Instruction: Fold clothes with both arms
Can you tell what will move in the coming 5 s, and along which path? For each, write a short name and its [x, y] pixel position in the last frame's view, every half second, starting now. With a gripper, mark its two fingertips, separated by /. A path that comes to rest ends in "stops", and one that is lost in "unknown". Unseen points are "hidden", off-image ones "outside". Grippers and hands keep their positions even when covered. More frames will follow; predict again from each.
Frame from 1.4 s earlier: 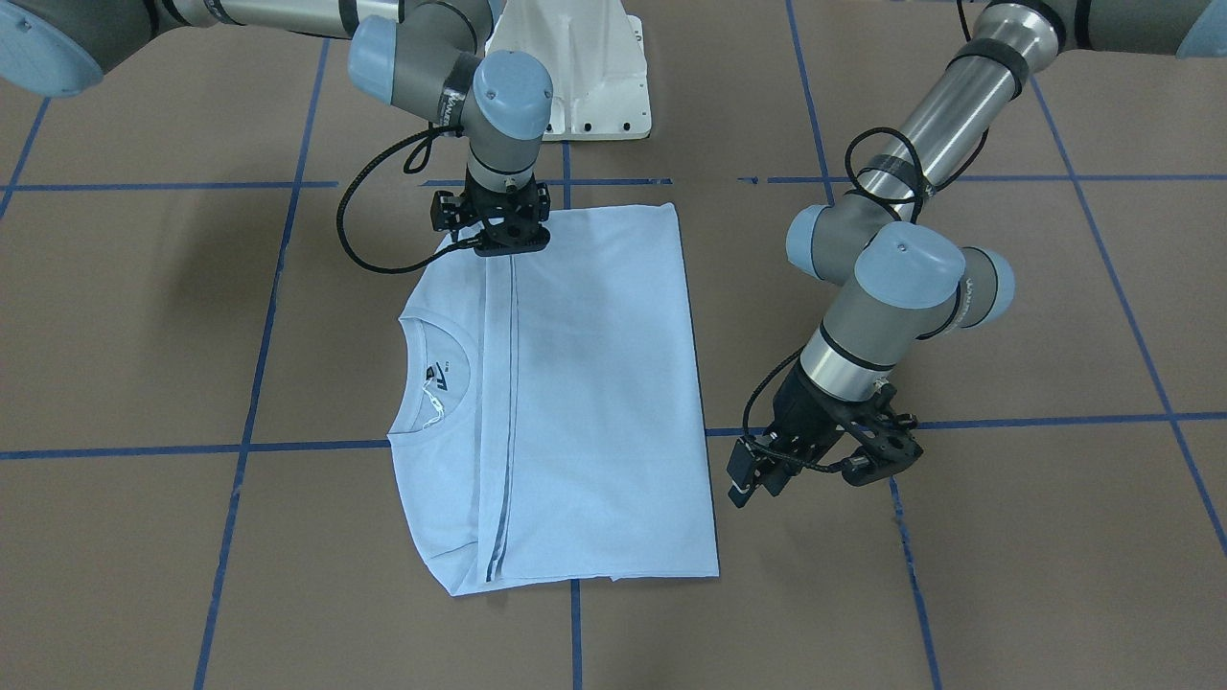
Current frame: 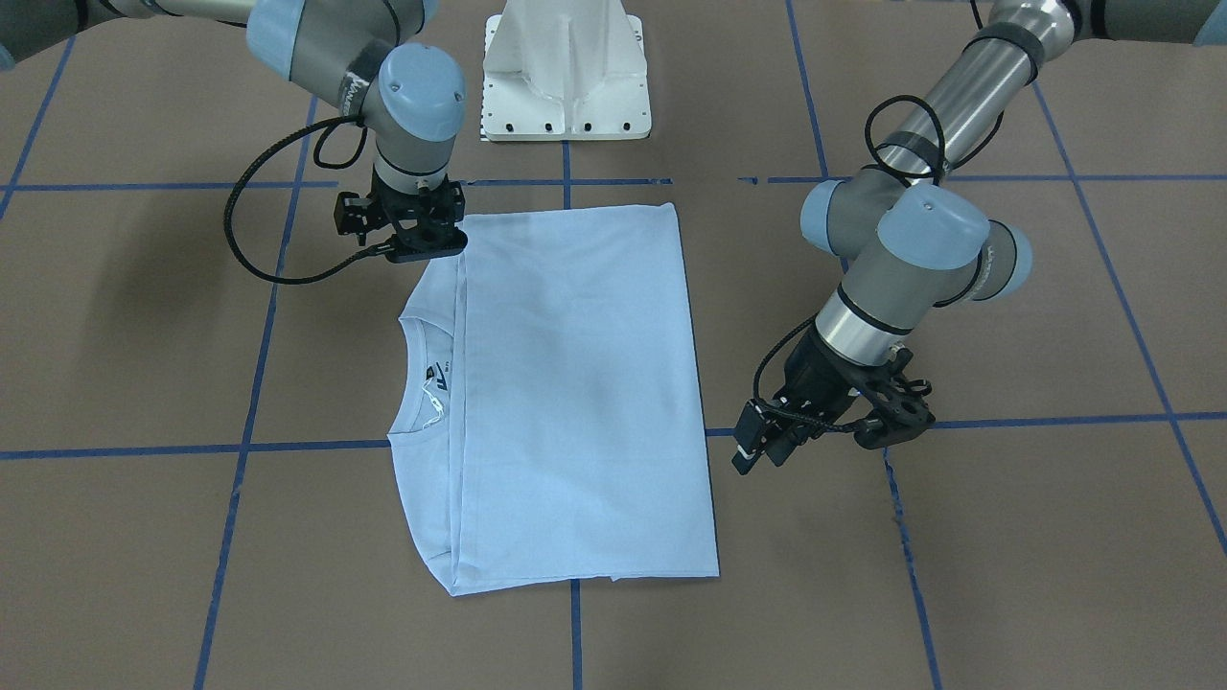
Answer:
robot's left gripper: [771, 463]/[739, 470] [764, 442]/[731, 447] [767, 421]/[731, 426] stops
robot's right gripper: [429, 230]/[364, 239] [493, 243]/[430, 230] [504, 250]/[456, 222] [489, 257]/[453, 228] [478, 251]/[447, 221] [481, 245]/[450, 216] [493, 240]/[466, 214] [474, 247]/[451, 221] [481, 241]/[455, 213] [478, 243]/[450, 214] [475, 249]/[448, 221]

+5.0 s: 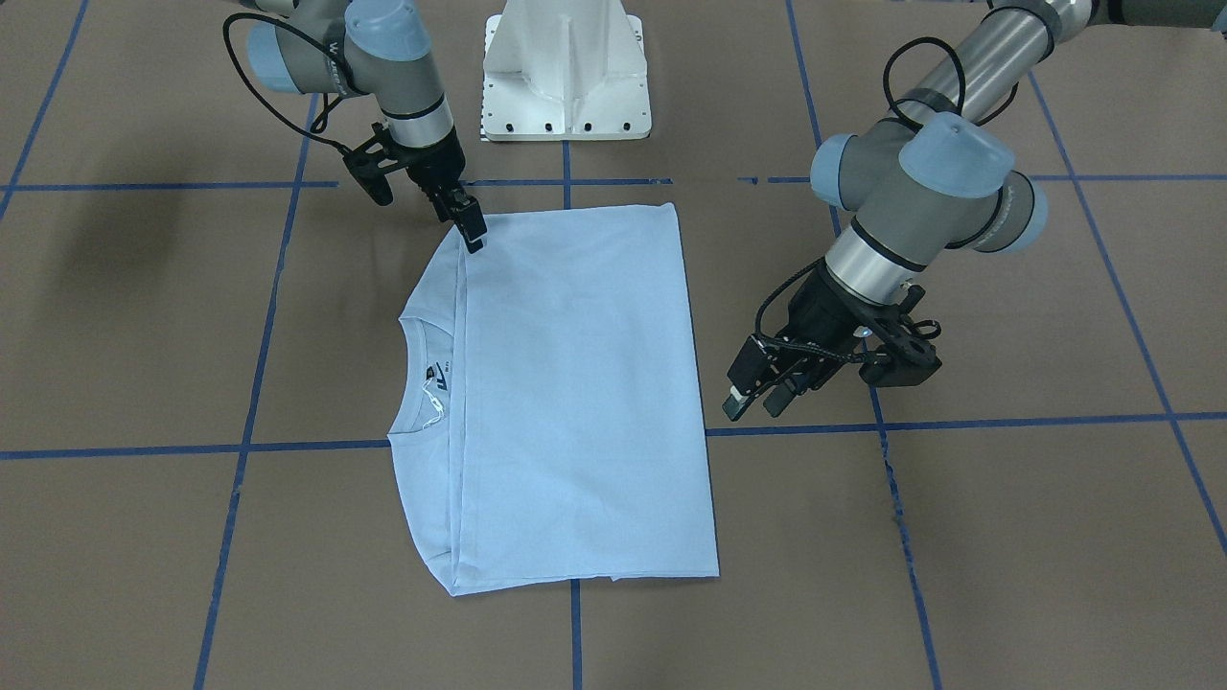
light blue T-shirt: [558, 401] [558, 401] [558, 401] [558, 401] [558, 401] [558, 401] [558, 401] [558, 401] [557, 384] [556, 352] [556, 347]
robot's left gripper: [768, 413]/[730, 416] [767, 413]/[729, 416] [765, 410]/[727, 412] [725, 311]/[695, 316] [686, 229]/[659, 238] [679, 220]/[655, 230] [682, 212]/[658, 222] [669, 207]/[659, 212] [661, 206]/[661, 206] [648, 159]/[648, 159] [637, 76]/[637, 76]
robot's right gripper: [475, 249]/[449, 221] [471, 239]/[463, 231] [470, 232]/[469, 231] [470, 225]/[469, 224] [471, 225]/[469, 224] [471, 224]/[470, 223] [472, 224]/[471, 222] [472, 223]/[471, 222] [472, 224]/[471, 223] [457, 197]/[456, 196] [439, 133]/[438, 133]

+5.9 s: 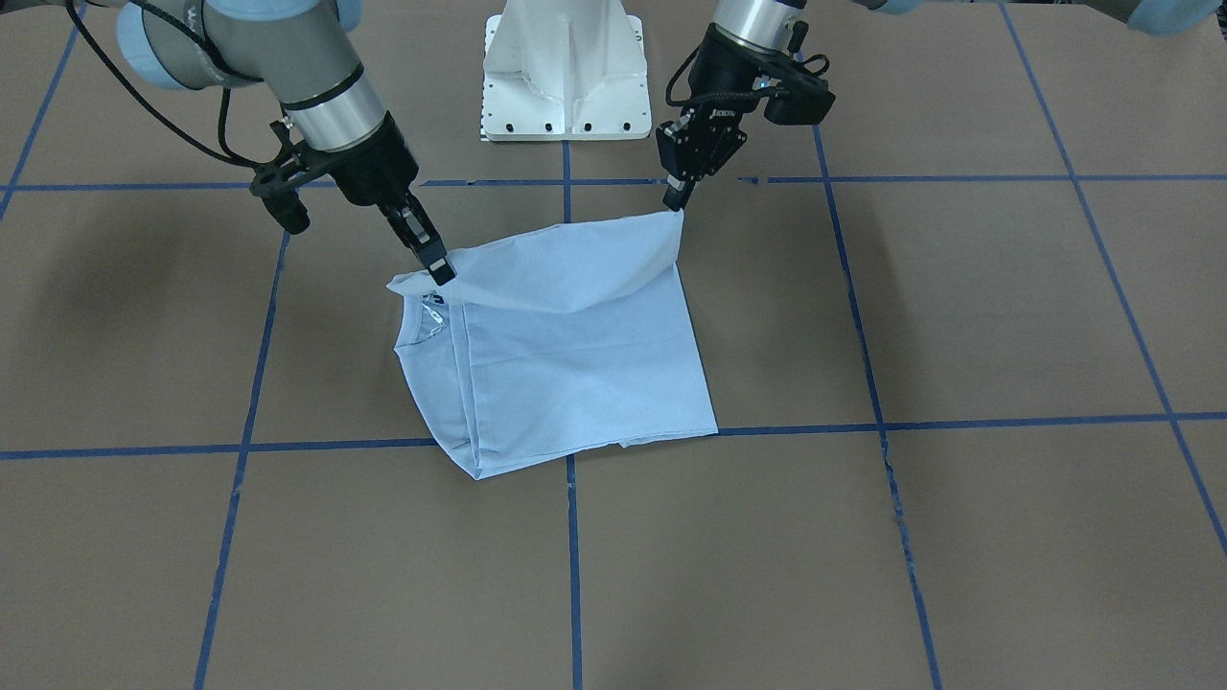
robot's left gripper: [673, 215]/[673, 215] [700, 305]/[700, 305] [742, 425]/[739, 426] [815, 468]/[771, 479] [949, 425]/[880, 420] outside/[1195, 373] outside outside outside outside outside
robot's right gripper: [447, 281]/[446, 280] [461, 360]/[460, 358] [473, 451]/[468, 446] [401, 549]/[349, 517] [191, 557]/[131, 525] outside outside outside outside outside outside

